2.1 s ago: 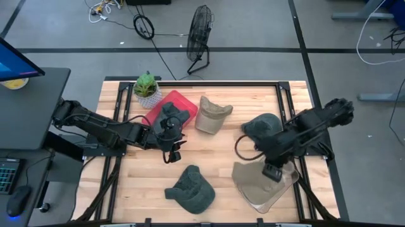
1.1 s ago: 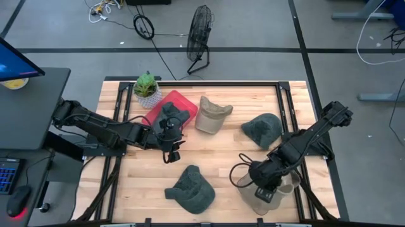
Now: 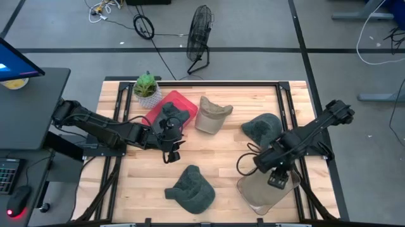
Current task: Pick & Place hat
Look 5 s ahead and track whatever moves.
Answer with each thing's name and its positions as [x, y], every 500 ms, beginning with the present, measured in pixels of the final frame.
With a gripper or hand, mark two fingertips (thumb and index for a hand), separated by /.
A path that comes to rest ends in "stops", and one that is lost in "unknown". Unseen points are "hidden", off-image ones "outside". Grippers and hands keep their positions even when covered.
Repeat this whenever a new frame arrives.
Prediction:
tan baseball cap: [267, 185] [267, 185] [266, 185] [269, 185] [271, 185] [272, 185] [273, 185] [276, 190] [276, 192] [274, 191] [271, 190]
robot's right gripper: [281, 180]/[285, 172] [255, 168]/[258, 160] [261, 166]/[262, 162] [267, 167]/[267, 166] [265, 189]/[266, 183] [268, 190]/[269, 181] [265, 187]/[265, 186] [272, 184]/[272, 183] [276, 184]/[276, 183] [275, 180]/[275, 180] [271, 177]/[271, 176]

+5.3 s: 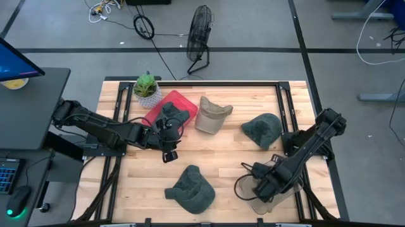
tan baseball cap: [212, 115] [212, 115] [212, 115] [212, 115] [212, 115] [212, 115] [212, 115] [212, 115] [212, 117] [222, 135] [246, 168]
robot's right gripper: [268, 180]/[269, 178] [263, 195]/[265, 189] [265, 189]/[268, 184] [265, 195]/[265, 194] [267, 198]/[267, 198] [243, 162]/[244, 162] [216, 131]/[218, 125] [211, 117]/[215, 109] [210, 120]/[213, 115] [217, 124]/[217, 123] [250, 170]/[250, 170]

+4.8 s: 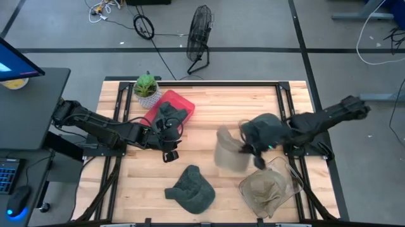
tan baseball cap: [233, 151] [260, 184] [265, 186] stops
dark green baseball cap: [192, 190] [192, 190] [192, 190] [192, 190] [192, 190] [192, 190] [192, 190] [193, 190] [192, 182] [181, 145] [169, 118]
robot's left gripper: [180, 136]/[181, 141] [180, 136]/[182, 141] [180, 136]/[182, 141] [180, 136]/[182, 141] [180, 136]/[182, 141] [179, 150]/[179, 156] [180, 175]/[180, 181] [189, 192]/[189, 197] [189, 193]/[189, 194] [182, 158]/[182, 158] [171, 116]/[171, 116]
robot's right gripper: [238, 152]/[238, 151] [266, 185]/[265, 184] [275, 191]/[275, 190] [263, 188]/[264, 188] [265, 195]/[267, 191] [253, 175]/[254, 169] [236, 144]/[240, 138] [231, 137]/[235, 133] [229, 140]/[233, 136] stops

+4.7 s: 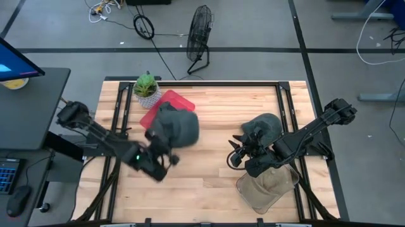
dark green baseball cap: [175, 127] [165, 111] [166, 112] [167, 114] stops
robot's left gripper: [177, 138]/[177, 138] [167, 114]/[167, 114] [172, 118]/[173, 118] [173, 118]/[174, 118] [172, 118]/[177, 119] [175, 114]/[180, 115] [178, 113]/[183, 116] stops
robot's right gripper: [229, 140]/[233, 136] [229, 140]/[233, 136] [229, 138]/[233, 134] [228, 140]/[232, 135] [229, 140]/[232, 136] [229, 139]/[232, 135] [246, 143]/[248, 138] [258, 145]/[260, 139] [257, 146]/[260, 136] [260, 147]/[264, 138] [258, 142]/[262, 133]

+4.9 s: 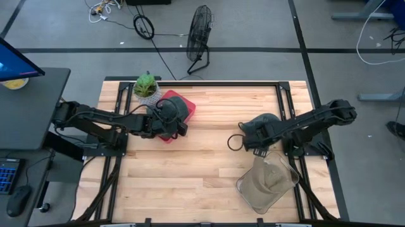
dark green baseball cap: [263, 130] [263, 130] [252, 130] [233, 131] [215, 132] [191, 125] [169, 117] [170, 118] [171, 119] stops
robot's left gripper: [179, 113]/[184, 116] [179, 113]/[183, 116] [179, 113]/[183, 116] [178, 114]/[182, 118] [173, 115]/[175, 119] [168, 113]/[170, 117] [170, 110]/[172, 114] [169, 110]/[172, 115] [160, 106]/[163, 110] [165, 113]/[168, 115] [163, 124]/[165, 125]
robot's right gripper: [260, 141]/[263, 132] [254, 135]/[259, 126] [257, 127]/[264, 121] [257, 125]/[257, 124] [222, 123]/[222, 122] [196, 118]/[196, 117] [174, 107]/[174, 107] [177, 109]/[178, 108] [178, 115]/[181, 108] [198, 127]/[200, 119] [213, 128]/[214, 124]

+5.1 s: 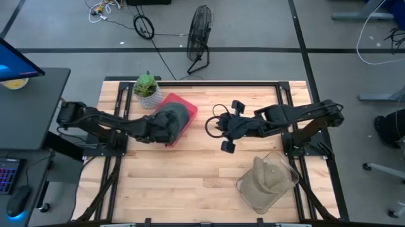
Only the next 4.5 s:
human hand: outside outside outside outside [1, 203]/[8, 194] [2, 202]/[14, 191] stops
robot's left gripper: [163, 125]/[165, 127] [156, 124]/[158, 126] [155, 140]/[155, 142] [164, 138]/[164, 140] [157, 124]/[157, 124] [158, 125]/[158, 125] [156, 126]/[156, 126] stops
robot's right gripper: [216, 128]/[217, 124] [234, 127]/[235, 125] [256, 131]/[257, 129] [259, 142]/[259, 140] [260, 139]/[259, 137] [260, 138]/[259, 136] [257, 137]/[257, 136] [254, 132]/[254, 130] stops

